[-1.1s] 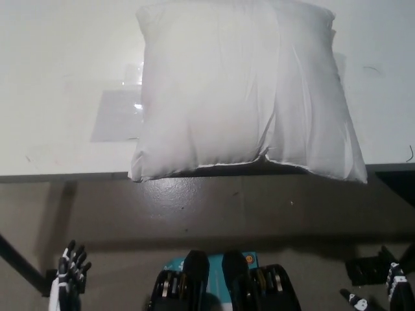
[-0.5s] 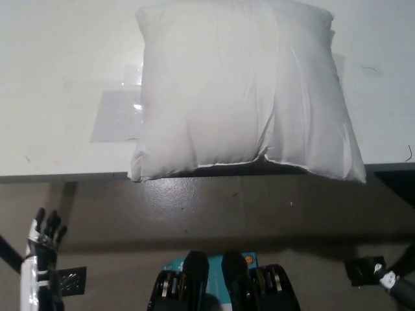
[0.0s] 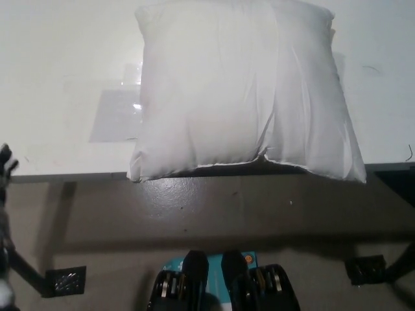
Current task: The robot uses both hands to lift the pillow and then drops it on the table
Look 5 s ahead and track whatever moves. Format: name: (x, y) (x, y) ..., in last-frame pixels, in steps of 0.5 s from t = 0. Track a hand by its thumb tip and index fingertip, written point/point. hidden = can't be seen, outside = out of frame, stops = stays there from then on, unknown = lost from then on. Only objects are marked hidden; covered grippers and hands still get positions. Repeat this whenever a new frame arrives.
white pillow: (243, 89) (243, 89) (243, 89) (241, 88) (236, 84) (230, 82) (223, 79) (224, 66) (230, 42) (246, 5) (250, 14)
left robot hand: (1, 165)/(5, 145) outside (21, 16)/(24, 0) (72, 27)/(71, 22) (127, 69)/(124, 76) (136, 78)/(134, 87) (139, 75)/(137, 84) (142, 57)/(140, 68) (145, 36)/(141, 47) outside outside
right robot hand: outside (390, 72)/(414, 27) (352, 52)/(397, 2) (330, 68)/(362, 12) (315, 70)/(339, 33) (307, 70)/(320, 43) (298, 81)/(307, 53) (300, 69)/(306, 42) (304, 43)/(310, 23) outside outside

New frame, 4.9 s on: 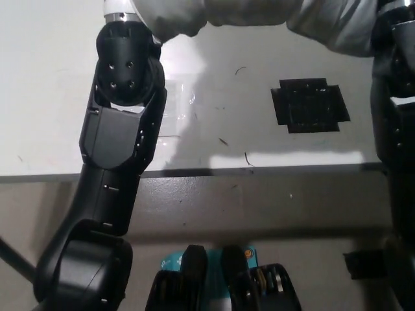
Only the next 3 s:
white pillow: (253, 0) (238, 71) (232, 93) (233, 93) (237, 94) stops
left robot hand: outside (159, 76)/(144, 89) (155, 96)/(137, 101) (128, 128)/(116, 112) (76, 195)/(73, 171) (48, 252)/(53, 220) (47, 260)/(54, 229)
right robot hand: outside (302, 93)/(309, 72) (307, 97)/(315, 76) (335, 126)/(360, 94) (363, 216)/(393, 161) (349, 290)/(384, 232) (345, 292)/(384, 238)

